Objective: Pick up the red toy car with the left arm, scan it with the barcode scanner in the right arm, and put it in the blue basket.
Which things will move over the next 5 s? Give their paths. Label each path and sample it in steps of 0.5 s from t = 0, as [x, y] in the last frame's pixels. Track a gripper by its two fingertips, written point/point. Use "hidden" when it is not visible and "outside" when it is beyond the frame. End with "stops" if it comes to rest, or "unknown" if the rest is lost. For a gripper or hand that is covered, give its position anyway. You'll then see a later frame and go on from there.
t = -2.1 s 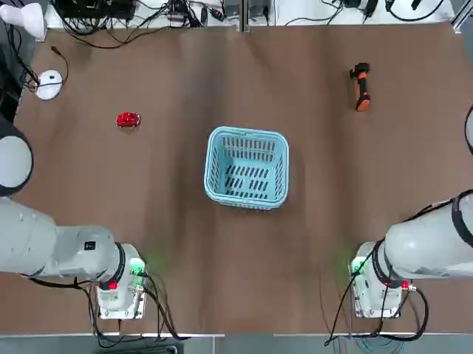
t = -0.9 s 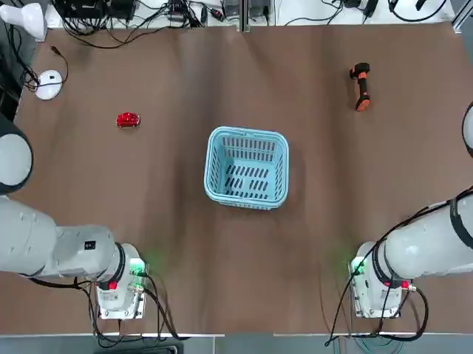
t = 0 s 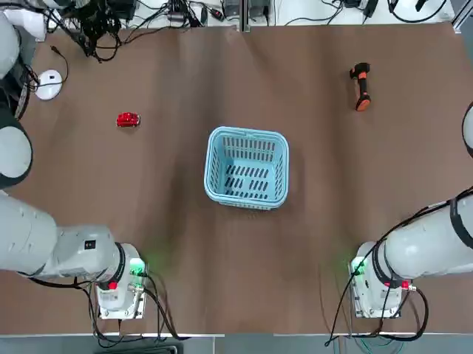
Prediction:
red toy car: [128, 119] [128, 119] [128, 119] [128, 119] [128, 119] [128, 119] [128, 119] [128, 120] [128, 120] [133, 105] [156, 79]
black and orange barcode scanner: [361, 86] [361, 86] [361, 86] [361, 86] [361, 86] [361, 86] [361, 86] [362, 86] [362, 86] [356, 79] [335, 72]
left gripper: [100, 62]/[117, 38] [106, 79]/[120, 57] [110, 90]/[121, 68] [113, 103]/[120, 81] [117, 114]/[124, 94] [120, 126]/[128, 107] [121, 131]/[127, 112] [121, 131]/[126, 112] [122, 128]/[126, 113] [126, 113]/[130, 99] [149, 87]/[152, 72]
right gripper: [391, 12]/[418, 11] [387, 20]/[413, 19] [372, 38]/[395, 38] [365, 54]/[387, 54] [359, 63]/[379, 65] [354, 78]/[373, 78] [353, 85]/[370, 85] [357, 86]/[367, 87] [358, 86]/[367, 86] [353, 78]/[361, 78] [331, 70]/[340, 71]

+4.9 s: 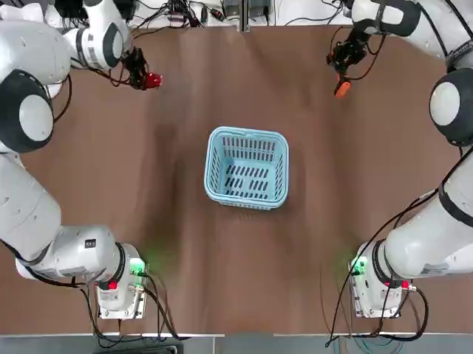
red toy car: [151, 81] [177, 71] [205, 66] [225, 76] [234, 80] [235, 82] [237, 83] [239, 84] [245, 107] [249, 133] [250, 152]
black and orange barcode scanner: [339, 72] [319, 73] [297, 69] [282, 71] [277, 78] [277, 88] [283, 91] [297, 83] [338, 63] [363, 53] [365, 53]
left gripper: [144, 89]/[147, 74] [171, 80]/[173, 63] [198, 75]/[200, 58] [218, 85]/[219, 68] [226, 90]/[228, 72] [228, 91]/[230, 74] [230, 92]/[232, 75] [231, 93]/[233, 76] [235, 115]/[239, 99] [239, 141]/[243, 125] [240, 158]/[245, 144]
right gripper: [335, 70]/[344, 71] [314, 69]/[323, 72] [293, 63]/[302, 68] [279, 66]/[288, 70] [274, 73]/[283, 77] [275, 83]/[283, 87] [280, 86]/[289, 90] [294, 79]/[303, 83] [334, 59]/[343, 62] [359, 49]/[368, 51] [362, 52]/[371, 53]

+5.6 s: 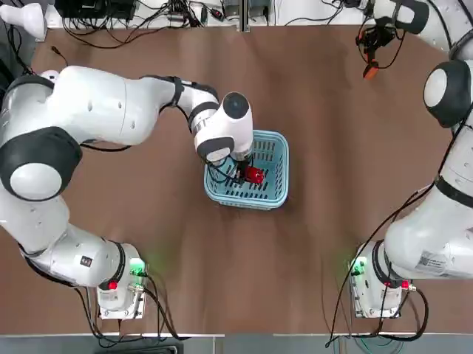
red toy car: [251, 174] [253, 182] [254, 183] [255, 180] [253, 181] [252, 184] stops
black and orange barcode scanner: [368, 54] [366, 62] [364, 66] stops
left gripper: [241, 180]/[247, 166] [243, 187]/[249, 174] [244, 187]/[251, 175] [246, 185]/[252, 171] [243, 186]/[254, 170] [241, 187]/[256, 170] [241, 183]/[255, 168] [241, 171]/[252, 156] [226, 145]/[236, 129] [195, 99]/[209, 80] [143, 65]/[165, 47]
right gripper: [366, 55]/[374, 56] [363, 63]/[371, 63] [361, 67]/[369, 67] [359, 68]/[368, 68] [358, 64]/[372, 64] [360, 54]/[379, 55] [375, 31]/[397, 32] [391, 13]/[416, 13] [396, 10]/[424, 10] [406, 8]/[437, 8] [416, 6]/[447, 7]

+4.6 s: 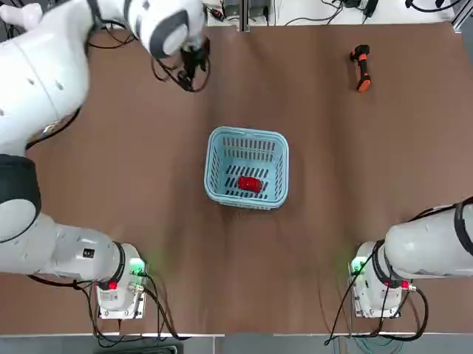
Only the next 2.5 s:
left gripper: [189, 90]/[204, 70] [131, 59]/[154, 42] [94, 40]/[123, 20] outside outside outside
right gripper: [408, 7]/[439, 7] [418, 6]/[449, 7] [422, 5]/[454, 7] [419, 5]/[451, 5] [417, 5]/[448, 6] [414, 6]/[444, 6]

